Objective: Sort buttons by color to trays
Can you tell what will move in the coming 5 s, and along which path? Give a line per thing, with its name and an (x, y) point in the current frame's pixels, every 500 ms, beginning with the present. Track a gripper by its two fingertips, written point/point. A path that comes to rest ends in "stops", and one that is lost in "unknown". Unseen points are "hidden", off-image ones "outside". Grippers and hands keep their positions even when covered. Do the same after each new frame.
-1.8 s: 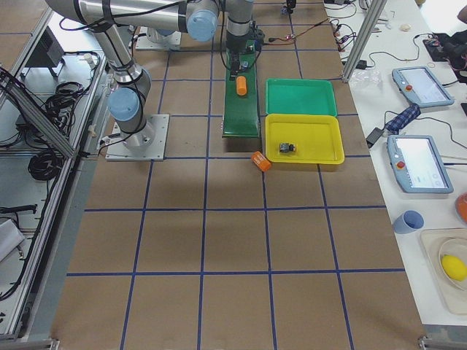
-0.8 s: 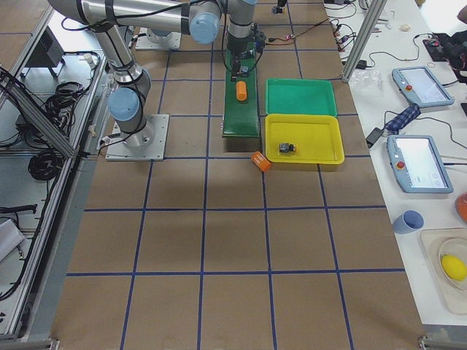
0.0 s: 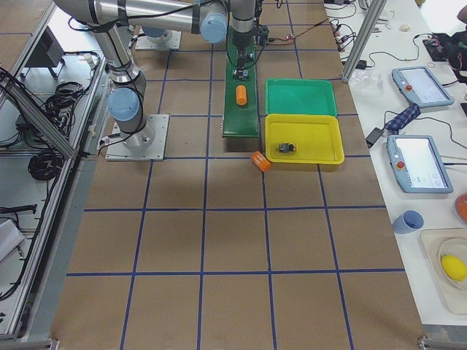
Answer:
orange cylinder: (242, 95) (242, 97) (242, 100) (242, 103) (242, 106) (242, 108) (242, 111) (242, 114) (242, 116) (242, 119) (242, 122)
green push button: (241, 74) (241, 77) (241, 80) (241, 82) (243, 84) (255, 86) (267, 87) (276, 89) (279, 95) (282, 101) (285, 105)
robot's left gripper: (253, 22)/(254, 24) (246, 29)/(246, 32) (250, 21)/(250, 28) outside/(258, 5) outside outside stops
robot's right gripper: (241, 62)/(240, 76) (249, 68)/(248, 81) (250, 71)/(249, 83) (249, 75)/(248, 87) (245, 80)/(243, 91) (242, 85)/(241, 90) (258, 81)/(257, 86) (282, 90)/(282, 95) (287, 96)/(287, 102) (287, 98)/(287, 105) (281, 86)/(280, 99)

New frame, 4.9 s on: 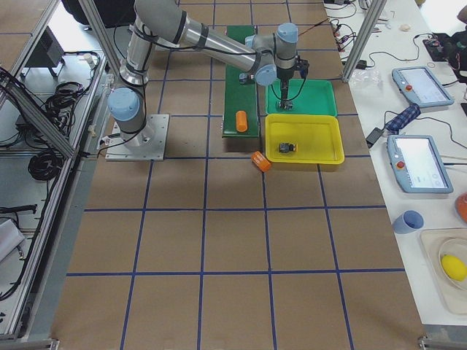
orange cylinder: (242, 121) (242, 124) (242, 127) (242, 132) (242, 142) stops
green push button: (247, 78) (247, 81) (247, 83) (247, 86) (247, 89) (253, 87) (262, 83) (276, 84) (286, 89) (285, 96) (285, 96)
robot's right gripper: (284, 89)/(284, 102) (262, 79)/(261, 92) (244, 78)/(243, 92) (240, 77)/(239, 91) (240, 82)/(239, 96) (240, 89)/(240, 97) (253, 85)/(253, 91) (277, 84)/(277, 89) (280, 89)/(280, 95) (280, 85)/(280, 96) (267, 72)/(267, 84)

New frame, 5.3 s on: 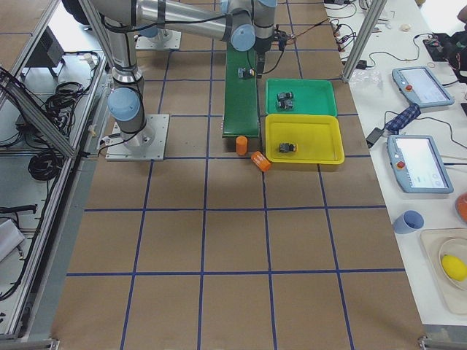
yellow push button: (246, 73) (246, 75) (246, 78) (246, 80) (250, 79) (255, 78) (259, 78) (270, 97) (281, 116) (289, 129) (290, 133)
robot's right gripper: (258, 64)/(257, 77) (245, 63)/(245, 77) (243, 65)/(242, 79) (239, 72)/(238, 85) (239, 77)/(239, 89) (238, 82)/(238, 87) (253, 79)/(253, 83) (275, 95)/(274, 100) (281, 117)/(281, 121) (282, 119)/(282, 128) (281, 108)/(281, 121)

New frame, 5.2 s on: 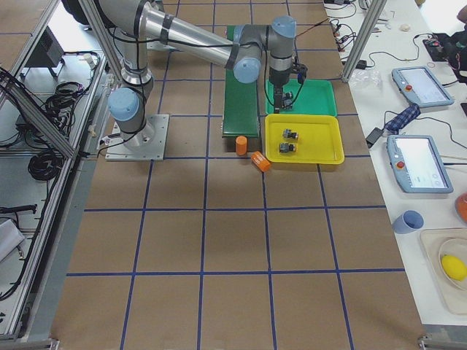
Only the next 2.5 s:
robot's right gripper: (277, 101)/(277, 114) (253, 73)/(251, 85) (234, 58)/(232, 72) (231, 55)/(229, 69) (228, 53)/(226, 66) (228, 53)/(226, 67)

